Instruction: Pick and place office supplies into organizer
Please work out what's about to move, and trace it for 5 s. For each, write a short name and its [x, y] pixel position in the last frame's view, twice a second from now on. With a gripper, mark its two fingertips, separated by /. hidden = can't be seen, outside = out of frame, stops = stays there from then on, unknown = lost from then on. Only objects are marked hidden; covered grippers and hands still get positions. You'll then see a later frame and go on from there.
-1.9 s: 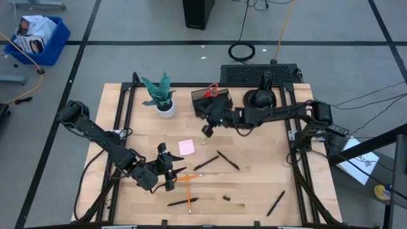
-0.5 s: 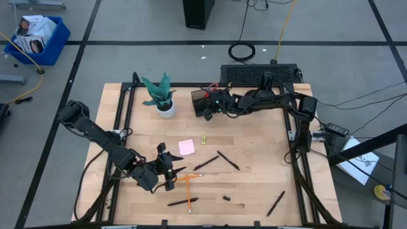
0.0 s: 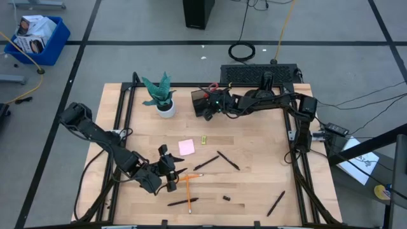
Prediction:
black binder clip: [226, 198] [226, 198] [226, 198] [226, 198] [226, 198] [226, 198] [225, 196] [220, 188] [215, 179] [209, 166] [203, 131]
robot's right gripper: [204, 105]/[208, 102] [208, 129]/[210, 124] [230, 166]/[231, 160] [239, 195]/[240, 189] [235, 203]/[235, 196] [229, 199]/[229, 193] [227, 202]/[227, 196] [225, 200]/[225, 199] [220, 190]/[220, 190] [210, 163]/[210, 162] [204, 130]/[204, 129]

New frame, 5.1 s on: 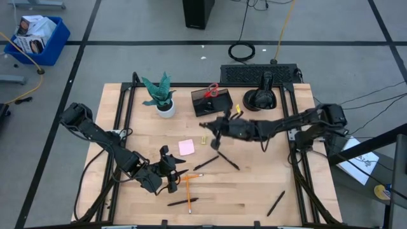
black binder clip: [202, 125] [202, 109] hidden hidden hidden [208, 107] stops
robot's left gripper: [187, 161]/[189, 170] [187, 161]/[189, 170] [187, 161]/[189, 170] [187, 162]/[189, 171] [187, 162]/[189, 171] [185, 171]/[185, 180] [187, 167]/[190, 173] [188, 178]/[193, 179] [182, 185]/[188, 185] stops
robot's right gripper: [203, 123]/[203, 123] [203, 107]/[203, 107] [200, 103]/[200, 102] [200, 103]/[202, 102] [197, 114]/[200, 109] [210, 150]/[210, 143] [224, 169]/[222, 162] [228, 169]/[226, 162] [238, 182]/[234, 176] [250, 196]/[244, 190] [251, 197]/[245, 191]

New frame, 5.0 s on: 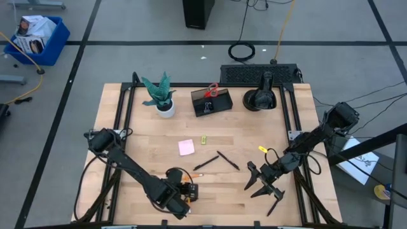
orange pencil: [188, 193] [188, 193] [188, 193] hidden hidden [190, 191] [194, 188] [201, 183] [207, 181] stops
robot's left gripper: [184, 185]/[191, 186] [185, 187]/[192, 187] [184, 188]/[191, 188] [184, 188]/[191, 189] [187, 188]/[191, 189] [190, 186]/[191, 186] [194, 180]/[194, 180] [207, 177]/[207, 178] [212, 175]/[213, 175] [214, 174]/[215, 174] [215, 173]/[216, 173]
robot's right gripper: [251, 197]/[245, 191] [251, 197]/[245, 191] [251, 197]/[245, 191] [251, 197]/[245, 191] [251, 197]/[245, 191] [251, 198]/[245, 191] [251, 199]/[245, 192] [247, 207]/[242, 201] [221, 210]/[221, 207] [208, 198]/[207, 199] [205, 193]/[204, 194]

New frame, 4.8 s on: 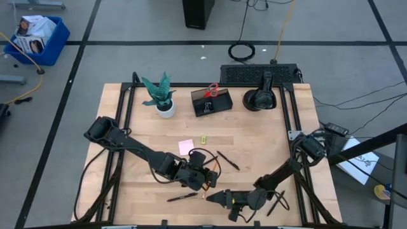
orange pencil: [210, 180] [211, 179] [211, 179] [212, 177] [211, 177] [210, 174] [210, 169] [209, 163] [208, 132] [206, 104] [202, 93]
robot's left gripper: [214, 173]/[215, 173] [215, 172]/[216, 172] [216, 173]/[217, 173] [216, 172]/[218, 172] [215, 171]/[216, 172] [205, 165]/[212, 171] [192, 153]/[199, 162] [199, 177]/[199, 190] [182, 169]/[178, 181] [181, 153]/[179, 165] [181, 147]/[181, 158]
robot's right gripper: [207, 197]/[206, 198] [204, 193]/[204, 194] [204, 194]/[204, 194] [204, 192]/[204, 192] [205, 194]/[205, 194] [206, 194]/[206, 194] [206, 189]/[206, 188] [209, 162]/[209, 161] [205, 131]/[205, 130] [203, 104]/[203, 103] [192, 83]/[192, 82]

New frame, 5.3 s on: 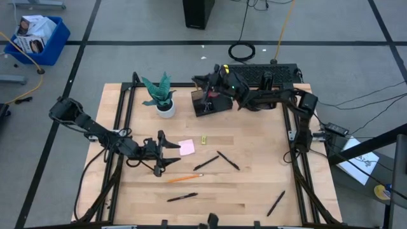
robot's left gripper: [181, 147]/[181, 158] [181, 147]/[181, 159] [182, 147]/[181, 159] [182, 148]/[181, 159] [182, 147]/[181, 158] [182, 147]/[181, 157] [183, 138]/[184, 148] [183, 136]/[184, 145] stops
robot's right gripper: [192, 77]/[193, 76] [193, 78]/[193, 76] [189, 84]/[190, 81] [202, 137]/[200, 134] [217, 160]/[215, 156] [227, 186]/[224, 182] [236, 192]/[235, 188] [236, 166]/[237, 164] stops

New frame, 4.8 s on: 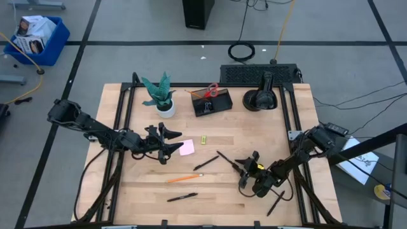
dark pen with reddish barrel: [228, 160] [227, 161] [227, 163] [227, 163] [224, 166] [219, 170] [212, 171] [210, 169] [211, 171] [211, 174] [212, 174]
robot's left gripper: [183, 134]/[184, 143] [183, 134]/[184, 143] [183, 134]/[184, 143] [183, 134]/[184, 141] [185, 141]/[185, 147] [184, 156]/[185, 158] [188, 164]/[190, 166] [194, 168]/[197, 171] [203, 175]/[206, 179] stops
robot's right gripper: [233, 166]/[235, 162] [233, 166]/[234, 165] [233, 167]/[234, 166] [232, 167]/[233, 166] [229, 166]/[229, 164] [225, 171]/[225, 170] [219, 171]/[219, 170] [217, 169]/[217, 167] [217, 171]/[217, 169] stops

